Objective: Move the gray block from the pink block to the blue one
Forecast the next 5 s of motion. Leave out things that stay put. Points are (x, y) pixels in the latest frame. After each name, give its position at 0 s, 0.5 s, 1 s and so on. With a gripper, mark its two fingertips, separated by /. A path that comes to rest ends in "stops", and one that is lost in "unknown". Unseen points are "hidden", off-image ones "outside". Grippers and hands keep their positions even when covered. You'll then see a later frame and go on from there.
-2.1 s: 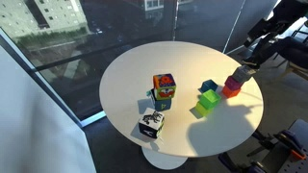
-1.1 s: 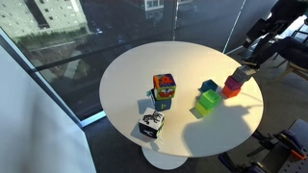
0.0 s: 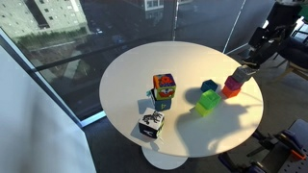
gray block: (242, 74) (242, 74) (242, 74) (242, 74) (242, 74) (242, 74) (242, 74) (241, 75) (239, 74) (236, 72) (228, 72)
gripper: (270, 52)/(252, 57) (266, 58)/(248, 63) (260, 60)/(243, 65) (255, 63)/(239, 69) (254, 66)/(238, 71) (253, 68)/(238, 74) (253, 69)/(238, 75) (249, 74)/(240, 77) (250, 74)/(241, 77) (245, 70)/(237, 74) (235, 69)/(227, 73)

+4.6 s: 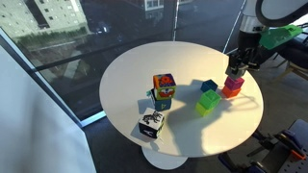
gray block: (235, 72) (226, 73) (217, 73) (213, 75) (211, 77) stops
gripper: (243, 69)/(235, 73) (233, 69)/(225, 73) (224, 72)/(216, 76) (219, 74)/(211, 78) (217, 75)/(209, 79) (216, 76)/(208, 80) (216, 77)/(208, 81) (218, 72)/(205, 80) (222, 67)/(208, 75) (234, 63)/(219, 72) (247, 58)/(233, 68)

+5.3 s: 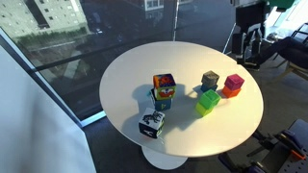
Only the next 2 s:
gripper: (256, 53)/(242, 64) (272, 45)/(258, 56) (284, 37)/(272, 49) (285, 31)/(273, 42) (285, 31)/(272, 43)

